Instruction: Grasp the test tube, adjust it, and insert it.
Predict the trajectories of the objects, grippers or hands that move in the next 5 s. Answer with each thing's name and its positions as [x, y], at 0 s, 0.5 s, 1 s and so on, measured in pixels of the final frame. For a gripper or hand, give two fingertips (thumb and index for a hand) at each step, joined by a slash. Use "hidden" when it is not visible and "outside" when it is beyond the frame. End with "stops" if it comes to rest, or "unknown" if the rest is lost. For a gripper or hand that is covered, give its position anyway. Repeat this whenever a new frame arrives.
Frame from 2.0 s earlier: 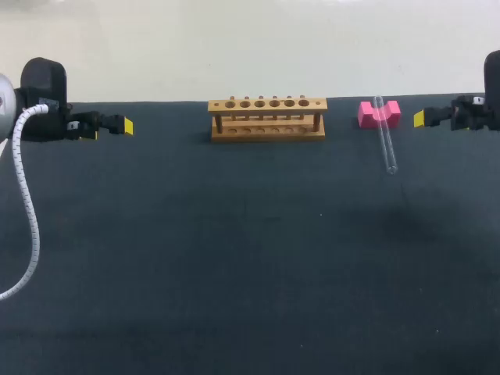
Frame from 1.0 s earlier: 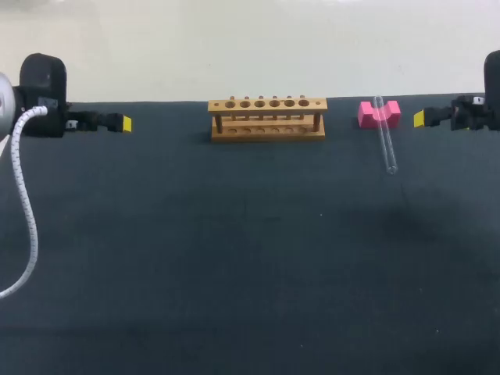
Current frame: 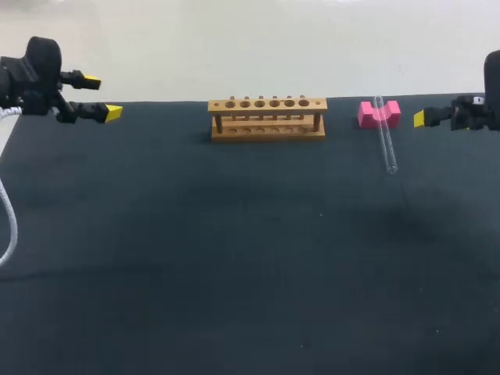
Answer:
robot's left gripper: [100, 86]/[120, 113] [140, 94]/[147, 113] [161, 102]/[165, 117] [166, 94]/[174, 123] stops
robot's right gripper: [416, 124]/[451, 127] [416, 124]/[451, 127] [416, 124]/[451, 127] [416, 124]/[451, 127] [416, 124]/[451, 127] [407, 120]/[443, 120] [381, 122]/[419, 123] [363, 126]/[402, 125] [357, 133]/[398, 132] [360, 132]/[402, 131] [365, 134]/[407, 131]

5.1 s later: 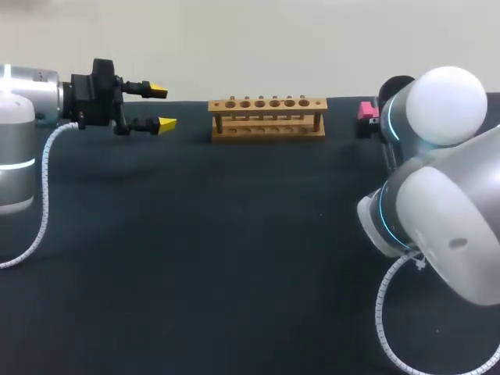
clear glass test tube: [385, 134] [385, 134] [385, 134] [385, 134] [386, 134] [388, 133] [391, 133] [385, 122] [372, 109] [347, 111] [319, 115]
robot's right gripper: [365, 133]/[407, 131] [363, 135]/[404, 132] [365, 135]/[405, 133] [368, 136]/[406, 135] [368, 136]/[405, 134] [380, 136]/[391, 136] [382, 134]/[391, 134] [378, 126]/[387, 126] [364, 115]/[374, 115] [343, 114]/[353, 115] [311, 123]/[322, 124]

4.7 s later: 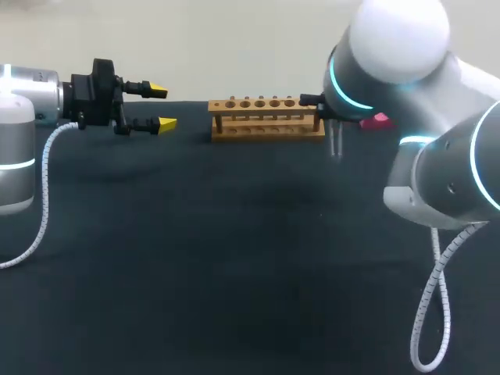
clear glass test tube: [334, 112] [309, 117] [293, 123] [288, 121] [287, 120] [286, 120] [286, 122] [287, 128] [288, 128] [292, 121] [296, 115]
robot's right gripper: [328, 118]/[339, 119] [302, 123]/[313, 124] [286, 127]/[297, 128] [282, 127]/[292, 128] [281, 123]/[290, 124] [280, 126]/[289, 127] [279, 128]/[289, 128] [280, 132]/[289, 133] [280, 133]/[290, 134] [281, 127]/[291, 129] [289, 116]/[299, 117]

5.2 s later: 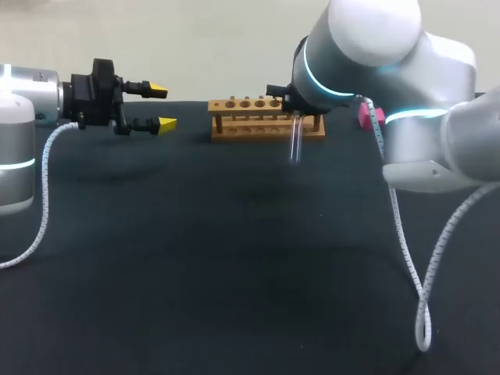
human hand: outside outside outside [462, 92]/[441, 70] [350, 61]/[319, 29] outside outside outside outside outside outside

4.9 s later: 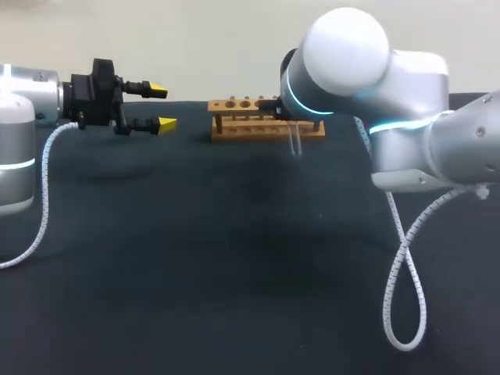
clear glass test tube: [291, 112] [288, 115] [287, 123] [287, 129] [288, 125] [290, 116] [292, 108] [295, 103] [295, 103] [295, 102] [297, 93]
robot's right gripper: [285, 118]/[295, 118] [284, 123]/[294, 123] [283, 130]/[292, 130] [282, 134]/[292, 134] [280, 131]/[290, 132] [282, 117]/[292, 118] [285, 104]/[296, 106] [289, 103]/[300, 104] [288, 102]/[299, 104] [288, 103]/[299, 105] [292, 93]/[303, 94]

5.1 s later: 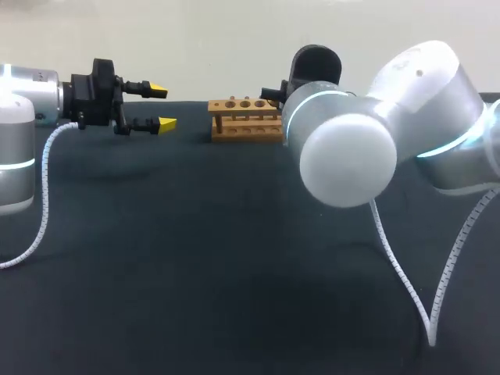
clear glass test tube: [298, 89] [302, 69] [295, 55] [291, 52] [292, 58] [292, 65] [292, 72] [291, 79] [290, 84] stops
robot's right gripper: [292, 88]/[303, 90] [294, 64]/[305, 65] [290, 47]/[301, 48] [282, 45]/[293, 46] [288, 49]/[298, 49] [288, 56]/[298, 56] [287, 64]/[297, 64] [286, 74]/[296, 75] [286, 79]/[297, 81] [284, 77]/[302, 80] [266, 79]/[308, 84]

